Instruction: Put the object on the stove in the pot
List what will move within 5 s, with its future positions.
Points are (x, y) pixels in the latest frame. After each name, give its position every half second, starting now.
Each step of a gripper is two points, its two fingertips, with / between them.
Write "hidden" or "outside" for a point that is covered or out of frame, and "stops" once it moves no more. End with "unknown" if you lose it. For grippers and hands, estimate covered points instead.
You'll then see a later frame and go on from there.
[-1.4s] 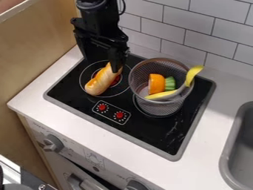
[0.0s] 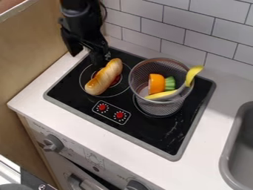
toy bread loaf: (104, 77) (104, 77) (104, 77) (104, 77) (104, 77) (104, 77) (104, 77) (103, 82) (101, 76) (102, 55) (117, 46)
black robot gripper: (74, 56)/(98, 67) (79, 69)/(102, 83) (83, 77)/(106, 92) (86, 80)/(108, 97) (87, 81)/(109, 99) (88, 83)/(107, 98) (89, 84)/(102, 96) (88, 90)/(101, 102) (83, 85)/(101, 95) (81, 66)/(102, 74) (98, 58)/(122, 65)

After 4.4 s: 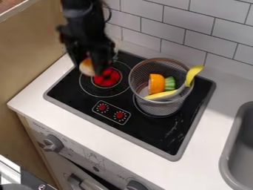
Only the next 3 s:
toy bread loaf: (99, 57) (114, 48) (132, 49) (145, 80) (147, 89) stops
black robot gripper: (77, 67)/(98, 76) (95, 59)/(118, 67) (112, 60)/(138, 69) (118, 57)/(152, 70) (111, 54)/(148, 69) (95, 53)/(131, 68) (75, 54)/(108, 70)

